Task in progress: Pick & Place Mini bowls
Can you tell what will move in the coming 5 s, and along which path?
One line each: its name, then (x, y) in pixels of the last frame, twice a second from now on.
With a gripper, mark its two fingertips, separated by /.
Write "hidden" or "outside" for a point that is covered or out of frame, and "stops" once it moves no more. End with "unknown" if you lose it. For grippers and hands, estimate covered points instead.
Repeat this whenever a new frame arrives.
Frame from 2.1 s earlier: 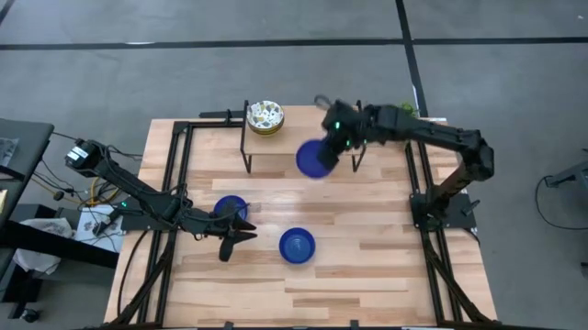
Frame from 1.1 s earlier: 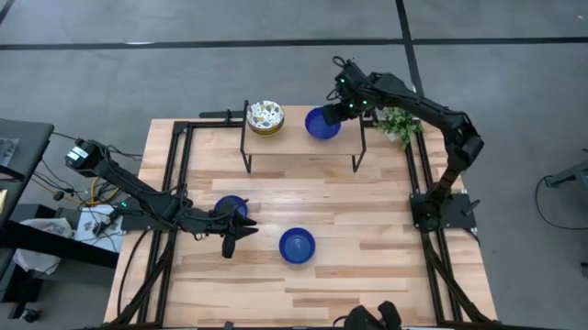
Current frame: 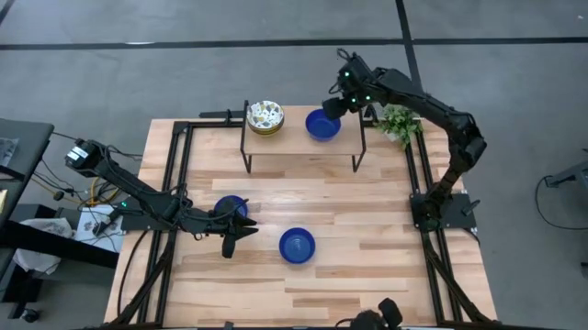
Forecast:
robot's left gripper: (258, 225)/(259, 230) (258, 225)/(258, 230) (259, 226)/(259, 232) (264, 232)/(264, 237) stops
robot's right gripper: (332, 111)/(340, 108) (325, 120)/(331, 113) (316, 181)/(315, 171) (310, 197)/(309, 189) (294, 223)/(293, 216) (294, 238)/(293, 231) (293, 236)/(292, 229) (292, 234)/(291, 227) (291, 230)/(291, 223) (287, 234)/(287, 227) (294, 235)/(294, 229)

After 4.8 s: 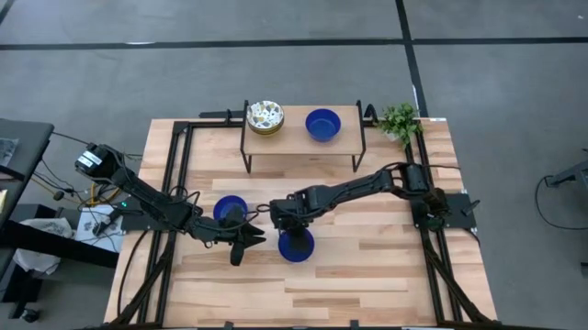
robot's right gripper: (291, 234)/(291, 228) (294, 235)/(293, 229) (293, 236)/(292, 229) (289, 236)/(289, 230) (286, 236)/(285, 230) (289, 236)/(288, 230) (288, 230)/(288, 227) (292, 229)/(292, 229) (292, 229)/(292, 229) (295, 230)/(295, 230) (296, 222)/(296, 222)

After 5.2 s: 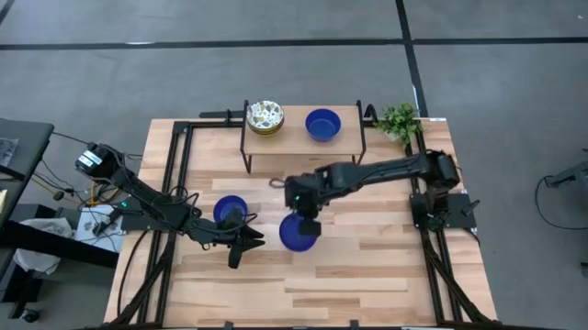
blue mini bowl: (299, 232) (308, 184) (319, 131) (326, 116) (324, 121) stops
robot's left gripper: (265, 238)/(265, 243) (265, 238)/(265, 243) (265, 238)/(265, 243) (265, 238)/(265, 243) (265, 238)/(265, 243) (265, 238)/(265, 243) (265, 238)/(265, 243) (264, 245)/(264, 250) (264, 249)/(263, 254) (265, 250)/(264, 256) (247, 243)/(245, 249)
robot's right gripper: (299, 213)/(299, 213) (313, 168)/(313, 168) (335, 116)/(335, 116) (342, 110)/(342, 110) (341, 114)/(341, 114) (340, 114)/(340, 114) (338, 116)/(341, 114) (338, 113)/(341, 111) (333, 111)/(336, 109) (322, 132)/(324, 129) (310, 160)/(311, 156)

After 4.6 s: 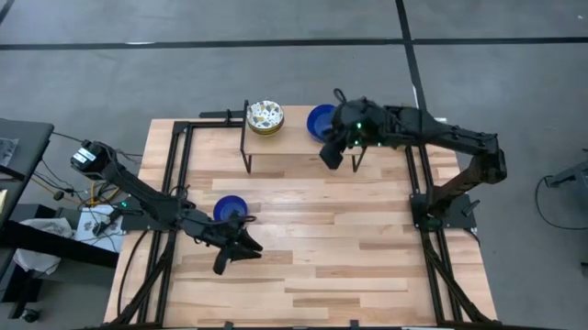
blue mini bowl: (231, 212) (231, 212) (231, 212) (231, 212) (231, 212) (231, 212) (230, 214) (233, 218) (245, 223) (255, 226) (257, 229)
robot's left gripper: (263, 252)/(261, 257) (243, 241)/(242, 247) (238, 235)/(239, 238) (243, 228)/(244, 231) (231, 224)/(234, 230) (229, 224)/(232, 232) (228, 225)/(231, 232) (231, 234)/(231, 235) (254, 235)/(254, 235) (257, 237)/(257, 237) (260, 246)/(260, 246)
robot's right gripper: (319, 137)/(322, 134) (311, 169)/(312, 164) (315, 202)/(315, 197) (312, 210)/(312, 205) (313, 211)/(313, 206) (313, 211)/(313, 206) (313, 211)/(313, 206) (313, 211)/(313, 205) (308, 198)/(310, 193) (307, 181)/(309, 177) (299, 193)/(301, 189)

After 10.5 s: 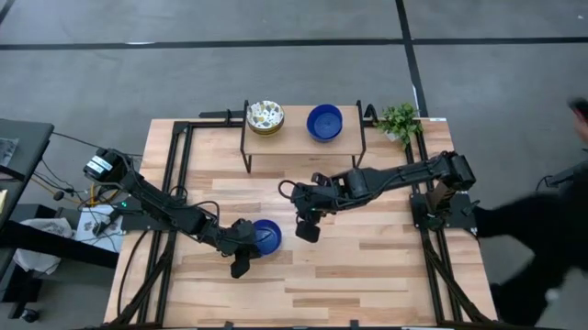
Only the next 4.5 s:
blue mini bowl: (264, 237) (264, 237) (264, 237) (264, 237) (260, 240) (266, 241) (270, 242) (269, 246) (272, 249) (274, 247)
robot's left gripper: (260, 253)/(261, 257) (253, 229)/(254, 232) (251, 224)/(253, 226) (250, 227)/(252, 229) (251, 228)/(251, 229) (258, 230)/(258, 230) (262, 231)/(262, 231) (262, 234)/(262, 234) (265, 235)/(265, 235) (267, 235)/(267, 235)
robot's right gripper: (297, 213)/(299, 209) (302, 220)/(303, 216) (302, 221)/(303, 216) (302, 221)/(303, 216) (302, 221)/(303, 216) (298, 221)/(299, 216) (287, 221)/(288, 217) (288, 232)/(289, 228) (293, 246)/(293, 241) (290, 243)/(290, 238)

